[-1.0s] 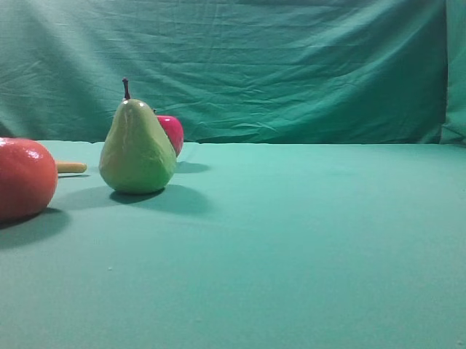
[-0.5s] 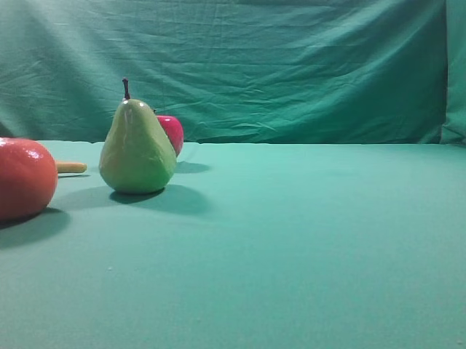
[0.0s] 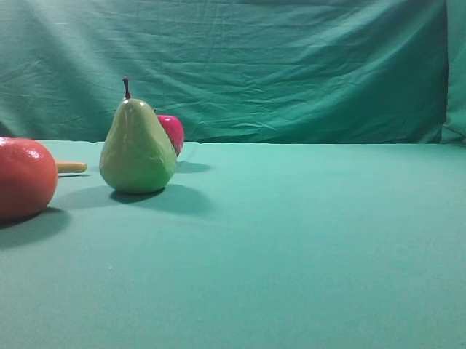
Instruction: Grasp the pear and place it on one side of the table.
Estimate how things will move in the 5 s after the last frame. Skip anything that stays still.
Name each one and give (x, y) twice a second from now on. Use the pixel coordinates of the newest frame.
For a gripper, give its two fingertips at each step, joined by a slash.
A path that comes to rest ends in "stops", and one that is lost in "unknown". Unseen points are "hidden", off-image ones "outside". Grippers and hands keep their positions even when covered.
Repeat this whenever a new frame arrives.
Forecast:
green pear: (138, 148) (138, 148) (138, 148) (138, 148) (138, 148) (139, 148) (146, 130) (241, 62) (439, 111) (457, 159) (457, 160)
black robot gripper: outside outside outside (325, 74)/(344, 80) (196, 71)/(263, 85) (126, 117)/(207, 127) (121, 138)/(188, 141) (221, 69)/(275, 77) (423, 119)/(465, 118) (454, 156)/(465, 155) (436, 108)/(465, 109)

